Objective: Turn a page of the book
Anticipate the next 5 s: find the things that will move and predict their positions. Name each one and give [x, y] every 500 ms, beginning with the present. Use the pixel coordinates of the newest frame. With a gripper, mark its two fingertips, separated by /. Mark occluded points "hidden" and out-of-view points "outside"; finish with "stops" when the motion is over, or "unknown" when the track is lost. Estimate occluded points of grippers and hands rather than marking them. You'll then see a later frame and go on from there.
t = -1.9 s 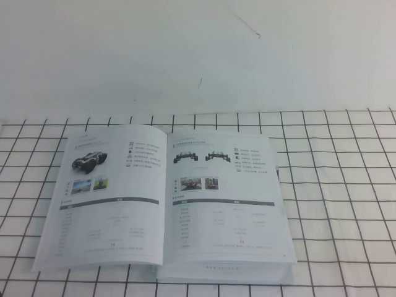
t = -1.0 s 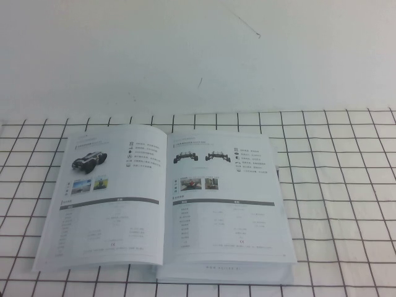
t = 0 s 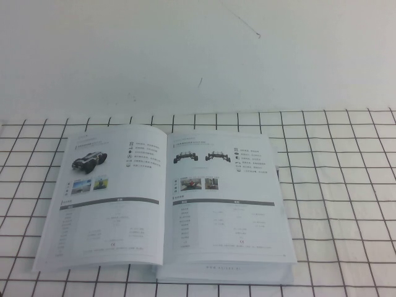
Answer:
robot's left gripper: outside outside outside outside outside outside outside outside [16, 191]/[16, 191] [104, 168]/[104, 168] [139, 201]/[139, 201]
robot's right gripper: outside outside outside outside outside outside outside outside outside [362, 219]/[362, 219] [286, 204]/[292, 200]

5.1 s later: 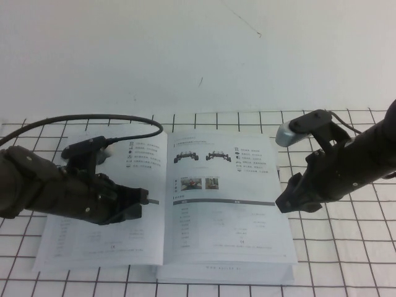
printed book page: [226, 197] [226, 197] [225, 196] [224, 195] [222, 194] [222, 195] [222, 195] [222, 194] [223, 194] [224, 193] [218, 185]
robot's left gripper: [139, 207]/[139, 207] [135, 207]/[135, 207] [135, 215]/[135, 215] [135, 215]/[135, 215] [135, 215]/[135, 215] [135, 216]/[135, 216] [135, 215]/[135, 215] stops
robot's right gripper: [280, 205]/[291, 198] [263, 198]/[280, 193] [262, 207]/[279, 204] [254, 204]/[272, 202] [226, 190]/[240, 191] [275, 197]/[292, 192] [263, 205]/[280, 203] [238, 194]/[253, 195] [269, 194]/[286, 191] [264, 202]/[280, 199] [254, 200]/[270, 199]

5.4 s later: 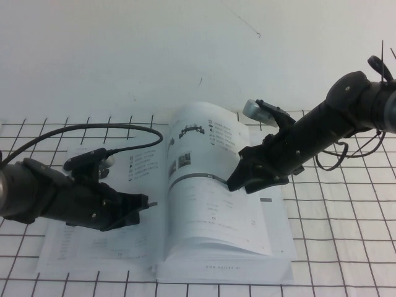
printed book page: [213, 179] [191, 166] [199, 162] [207, 158] [201, 159] [194, 159] [182, 156] [166, 157] [138, 161] [121, 166] [116, 186]
robot's left gripper: [140, 217]/[140, 217] [143, 217]/[143, 217] [145, 213]/[145, 213] [136, 200]/[136, 200] [175, 239]/[175, 239] [218, 251]/[219, 251] [212, 217]/[212, 217] [169, 212]/[169, 212] [158, 208]/[158, 208] [152, 204]/[152, 204] [159, 242]/[159, 242]
robot's right gripper: [231, 187]/[246, 189] [209, 161]/[221, 166] [204, 145]/[215, 151] [197, 143]/[208, 150] [180, 142]/[190, 148] [174, 142]/[183, 150] [171, 136]/[179, 144] [175, 114]/[178, 115] [220, 162]/[221, 161] [228, 182]/[228, 182] [244, 199]/[244, 199]

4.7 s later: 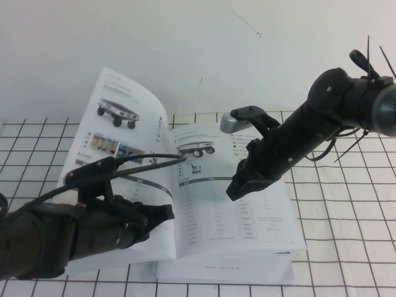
printed book page: [118, 168] [116, 198] [116, 197] [115, 193] stops
robot's left gripper: [154, 218]/[154, 218] [161, 245]/[161, 245] [160, 244]/[160, 244] [159, 197]/[159, 197] [119, 148]/[119, 148] [31, 272]/[31, 272] outside outside outside outside outside
robot's right gripper: [232, 194]/[232, 194] [244, 207]/[244, 207] [242, 212]/[242, 212] [255, 141]/[255, 141] [355, 55]/[355, 55] outside outside outside stops

